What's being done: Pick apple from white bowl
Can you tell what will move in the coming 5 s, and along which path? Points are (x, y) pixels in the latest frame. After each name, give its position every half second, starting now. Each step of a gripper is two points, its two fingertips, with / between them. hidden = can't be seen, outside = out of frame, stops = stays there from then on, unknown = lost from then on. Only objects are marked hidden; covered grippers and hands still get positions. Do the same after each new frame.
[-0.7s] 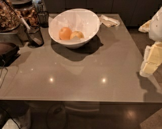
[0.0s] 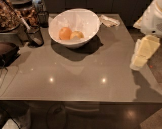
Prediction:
robot gripper with yellow fingers: (135, 68)/(134, 26) (126, 63)/(128, 23) (118, 58)/(121, 20) (105, 46)/(112, 13) (100, 37)/(109, 7) (90, 32)/(97, 5) (85, 28)/(91, 3) (84, 28)/(90, 5) (82, 29)/(88, 7) (79, 31)/(84, 11) (77, 34)/(82, 16)

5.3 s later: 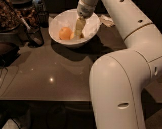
yellow apple: (77, 38) (77, 38) (77, 38) (77, 38) (77, 38) (78, 37) (77, 34) (77, 32) (76, 29) (76, 27) (77, 27)
robot gripper with yellow fingers: (76, 37)/(81, 18) (76, 39)/(80, 21) (76, 41)/(80, 24) (76, 42)/(80, 26) (76, 42)/(79, 30) (77, 41)/(79, 32) (76, 39)/(79, 30) (75, 38)/(78, 28) (74, 36)/(78, 25) (73, 35)/(77, 23) (74, 36)/(78, 23)

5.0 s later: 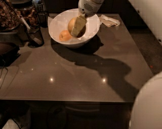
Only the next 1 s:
yellow apple: (77, 27) (78, 30) (79, 33)
robot gripper with yellow fingers: (74, 36)/(78, 23) (74, 39)/(79, 25) (74, 43)/(81, 27)

